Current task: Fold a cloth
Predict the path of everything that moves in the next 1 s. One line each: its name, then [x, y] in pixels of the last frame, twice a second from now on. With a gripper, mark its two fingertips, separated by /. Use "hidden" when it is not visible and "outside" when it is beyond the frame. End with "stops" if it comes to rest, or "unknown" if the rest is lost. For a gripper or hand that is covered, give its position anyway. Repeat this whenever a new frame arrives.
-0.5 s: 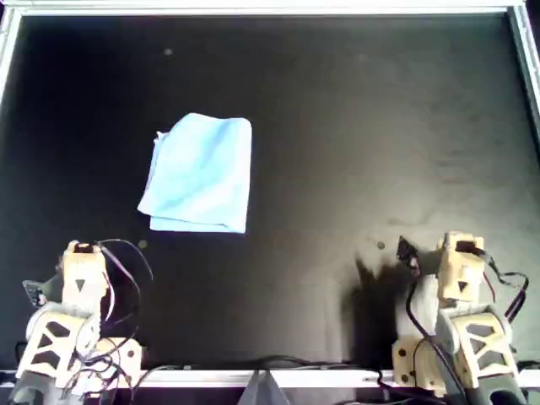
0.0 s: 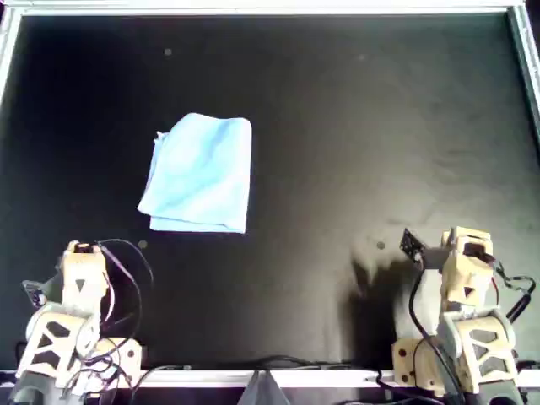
right gripper: [444, 234]/[444, 234] [444, 234]/[444, 234] [425, 256]/[425, 256]

